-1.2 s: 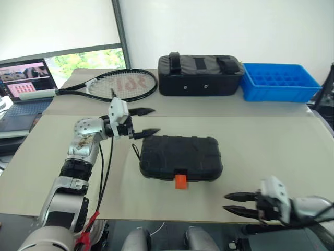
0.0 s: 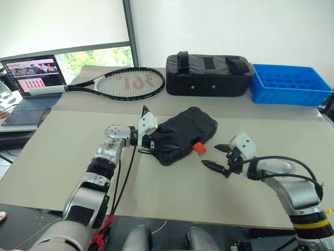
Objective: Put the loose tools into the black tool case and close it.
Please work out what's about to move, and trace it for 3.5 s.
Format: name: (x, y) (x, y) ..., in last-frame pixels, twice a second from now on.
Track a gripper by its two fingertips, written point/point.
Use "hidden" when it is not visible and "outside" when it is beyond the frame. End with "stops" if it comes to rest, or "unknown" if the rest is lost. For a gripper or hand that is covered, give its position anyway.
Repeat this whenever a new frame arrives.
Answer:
left gripper: (175, 134)/(179, 147) (178, 134)/(182, 147) (178, 135)/(182, 148) (178, 135)/(183, 149) (178, 135)/(183, 149) (178, 135)/(182, 148) (174, 134)/(179, 148) (161, 132)/(166, 146)
right gripper: (213, 146)/(201, 161) (204, 149)/(199, 155) (204, 148)/(199, 153) (209, 148)/(203, 155) (206, 146)/(203, 149) (201, 147)/(200, 148) (200, 144)/(199, 145) (212, 144)/(211, 145)

